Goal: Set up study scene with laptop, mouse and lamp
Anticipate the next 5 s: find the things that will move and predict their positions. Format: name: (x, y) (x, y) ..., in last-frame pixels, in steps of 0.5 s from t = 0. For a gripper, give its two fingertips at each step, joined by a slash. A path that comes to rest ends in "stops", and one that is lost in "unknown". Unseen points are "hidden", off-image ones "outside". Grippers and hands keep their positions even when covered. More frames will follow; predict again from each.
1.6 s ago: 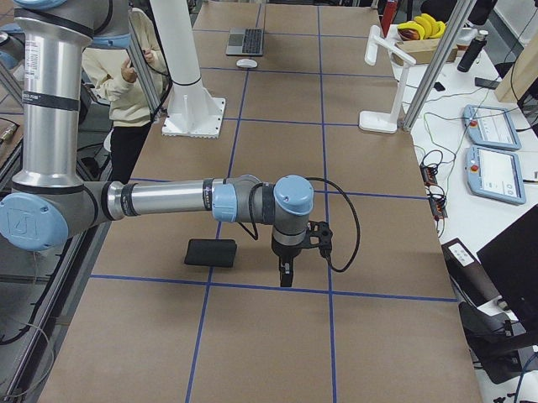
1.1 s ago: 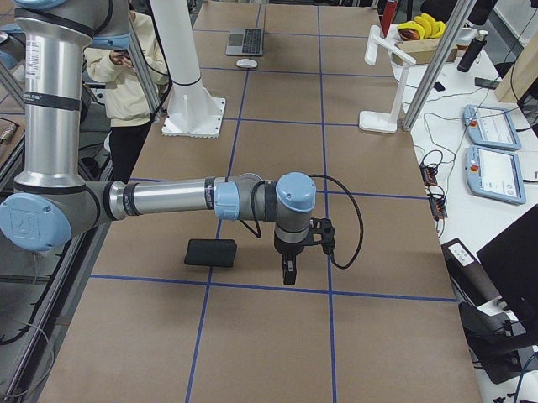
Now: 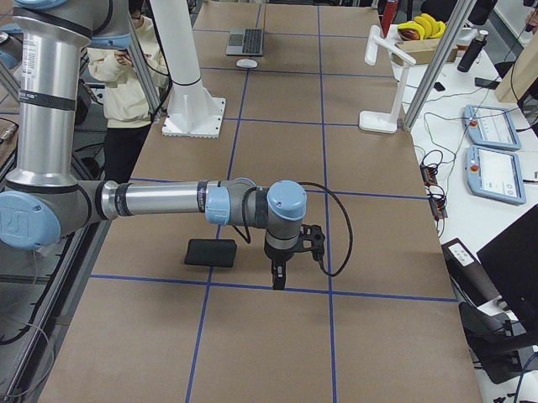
grey laptop: (247, 40) (247, 40) (247, 40) (247, 40) (247, 40) (247, 40) (247, 40) (251, 39) (256, 38) (260, 37) (278, 39)
robot's left gripper: outside outside outside outside (267, 1)/(282, 4) (265, 4)/(280, 7) (263, 7)/(277, 10) (267, 11)/(272, 12) (270, 12)/(271, 12) (276, 12)/(277, 12) (293, 10)/(293, 11)
robot's right gripper: (276, 257)/(277, 286) (272, 254)/(273, 283) (269, 252)/(269, 281) (269, 250)/(270, 279) (269, 249)/(270, 278) (269, 248)/(270, 277) (270, 247)/(270, 276) (270, 247)/(270, 276) (270, 246)/(271, 275) (269, 247)/(269, 276) (256, 247)/(256, 276)

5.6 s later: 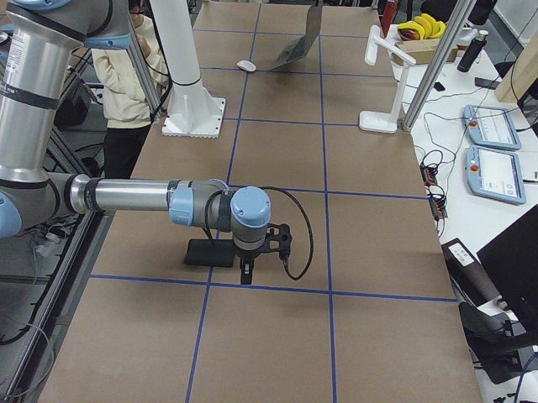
grey laptop: (303, 41) (306, 53) (309, 66) (313, 83) (317, 97) (324, 102) (331, 107) stops
robot's left gripper: (317, 6)/(318, 6) (325, 12)/(326, 12) (331, 30)/(332, 30) (340, 51)/(341, 51) (342, 65)/(343, 65) (351, 71)/(352, 71) (355, 77)/(356, 77) (353, 81)/(356, 80) (344, 66)/(359, 62) (334, 42)/(351, 36) (330, 18)/(343, 13)
robot's right gripper: (247, 249)/(246, 278) (247, 251)/(246, 280) (247, 251)/(247, 280) (247, 252)/(246, 281) (247, 252)/(246, 281) (247, 252)/(246, 281) (247, 252)/(246, 282) (247, 252)/(246, 281) (253, 250)/(253, 280) (255, 253)/(255, 282) (263, 250)/(260, 280)

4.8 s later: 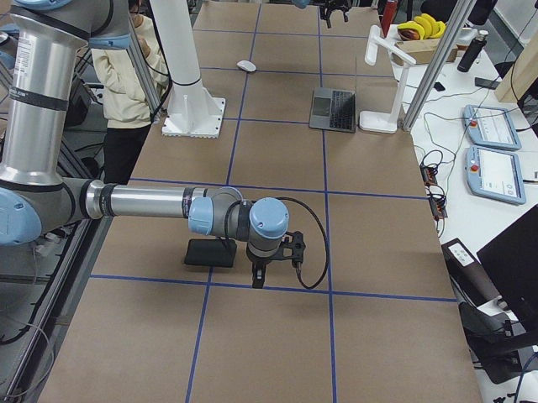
black mouse pad: (211, 253) (211, 253) (211, 253) (211, 253) (211, 253) (211, 253) (211, 253) (211, 252) (211, 250) (211, 248) (225, 238)
robot's left gripper: (332, 27)/(347, 22) (323, 15)/(334, 12) (313, 9)/(318, 7) (311, 4)/(317, 2) (312, 2)/outside outside outside stops
robot's right gripper: (259, 251)/(257, 281) (263, 248)/(259, 277) (254, 247)/(250, 275) (236, 247)/(229, 273) (227, 246)/(220, 271) (221, 247)/(215, 272) (218, 245)/(212, 270) (217, 242)/(211, 266) (216, 243)/(211, 264) (212, 253)/(212, 254) (218, 246)/(218, 246)

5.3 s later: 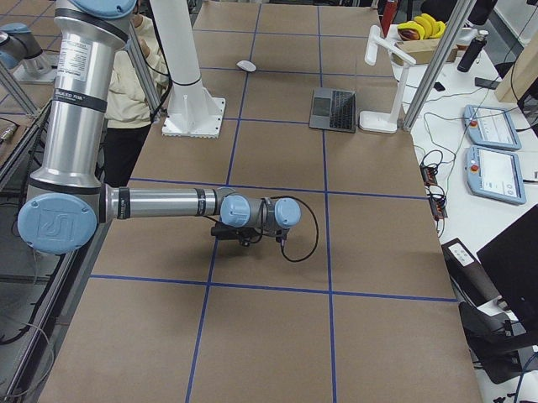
black mouse pad: (235, 230) (272, 203) (303, 174) (311, 153) (319, 132) (327, 116) (333, 107) (340, 99) (331, 131) (327, 145) (327, 145)
robot's left gripper: outside outside outside outside outside outside outside outside outside outside (302, 12)/(306, 12)
robot's right gripper: (236, 231)/(236, 231) (273, 200)/(273, 201) (301, 165)/(301, 165) (310, 137)/(310, 138) (316, 120)/(316, 120) (323, 109)/(323, 109) (328, 100)/(328, 100) (336, 90)/(336, 91) (339, 87)/(338, 96) (337, 95)/(335, 110) (326, 125)/(325, 140)

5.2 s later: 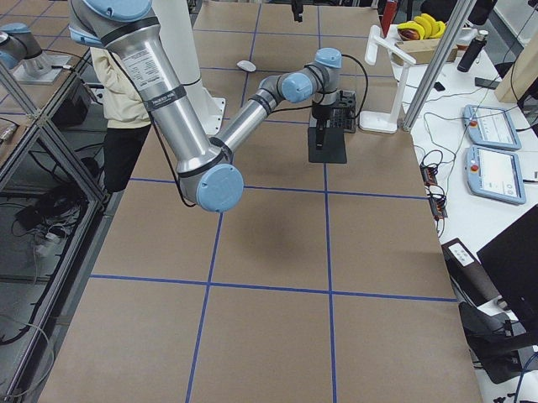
robot's left gripper: (299, 20)/(302, 21) (288, 38)/(288, 41) (283, 47)/(279, 52) (277, 48)/(271, 54) (272, 47)/(265, 54) (268, 46)/(260, 53) (265, 47)/(257, 55) (261, 50)/(253, 58) (255, 54)/(247, 62) (254, 55)/(245, 64) (253, 58)/(245, 66)
robot's right gripper: (321, 135)/(319, 150) (306, 162)/(307, 177) (299, 178)/(303, 193) (298, 188)/(306, 203) (303, 197)/(312, 215) (309, 212)/(319, 232) (310, 217)/(321, 237) stops

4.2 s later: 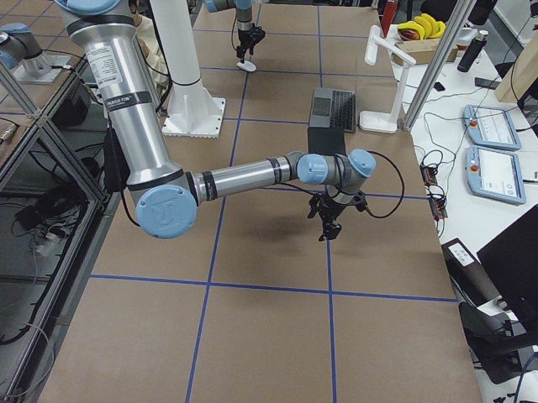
white computer mouse: (246, 65) (247, 65) (248, 65) (248, 65) (248, 65) (250, 67) (253, 71) (255, 75) (264, 87) (272, 98) (279, 107)
robot's left gripper: (254, 55)/(245, 63) (254, 56)/(245, 65) (252, 58)/(244, 67) (252, 60)/(243, 68) (251, 62)/(244, 69) (251, 65)/(245, 71) (251, 71)/(246, 75) (258, 75)/(252, 80) (262, 81)/(258, 85) (271, 93)/(268, 98) (282, 111)/(281, 117)

